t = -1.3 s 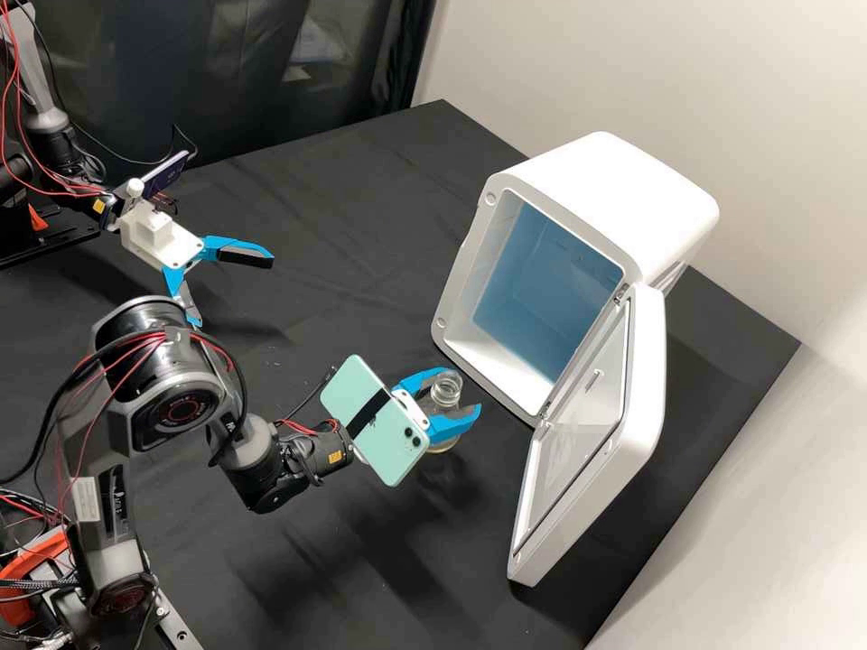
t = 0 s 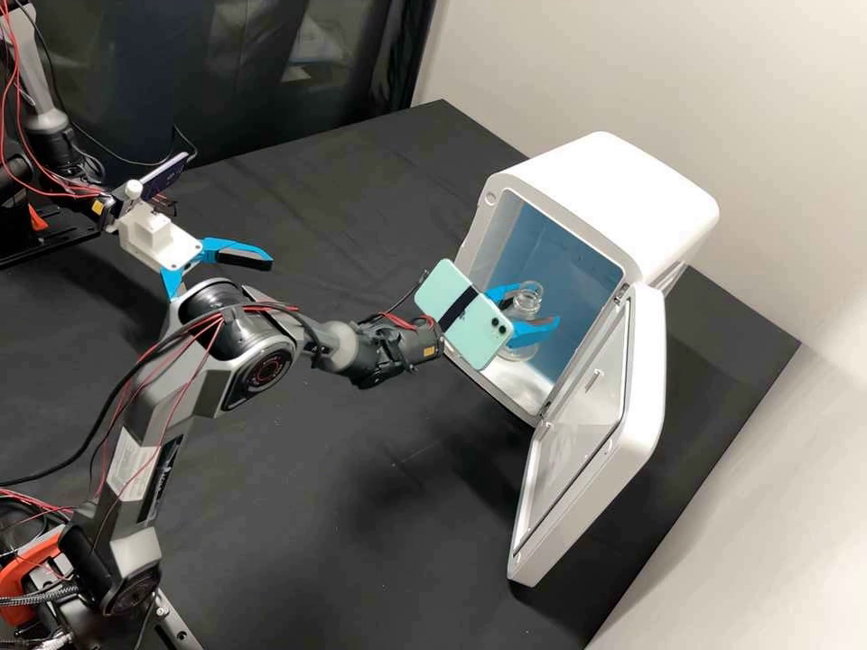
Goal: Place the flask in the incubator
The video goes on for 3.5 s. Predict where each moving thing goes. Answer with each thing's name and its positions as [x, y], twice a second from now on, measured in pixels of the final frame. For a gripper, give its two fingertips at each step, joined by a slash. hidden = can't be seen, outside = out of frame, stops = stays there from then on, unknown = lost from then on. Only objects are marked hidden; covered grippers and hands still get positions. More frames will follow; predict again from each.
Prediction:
clear glass flask: [520, 326] [532, 315] [535, 314] [528, 320] [518, 326] stops
right gripper: [535, 286]/[561, 320] [546, 277]/[571, 310] [552, 277]/[576, 308] [545, 284]/[568, 316] [535, 292]/[558, 324] [532, 294]/[557, 325] [531, 294]/[558, 330] [524, 284]/[564, 339]

